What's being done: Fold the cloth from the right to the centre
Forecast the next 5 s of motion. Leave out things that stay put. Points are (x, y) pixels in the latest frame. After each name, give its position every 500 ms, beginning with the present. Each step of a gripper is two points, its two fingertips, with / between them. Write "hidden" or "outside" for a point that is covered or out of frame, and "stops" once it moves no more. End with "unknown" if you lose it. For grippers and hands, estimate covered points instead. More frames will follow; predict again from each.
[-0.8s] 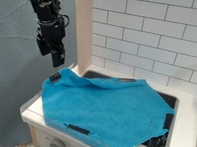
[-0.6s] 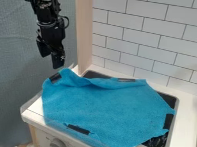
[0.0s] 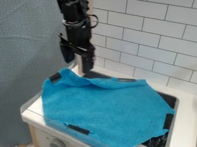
blue cloth: (105, 108) (105, 108) (105, 108) (105, 108) (106, 108) (106, 108) (110, 110) (106, 109) (103, 107) (100, 105) (99, 104)
black robot gripper: (70, 62)/(87, 72) (109, 77)/(131, 88) (132, 95)/(155, 108) (155, 112)/(179, 128) (160, 119)/(177, 131) (162, 123)/(170, 130) (165, 127)/(170, 132) (152, 108)/(157, 112) (135, 96)/(140, 100) (111, 95)/(116, 99) (94, 93)/(103, 100)

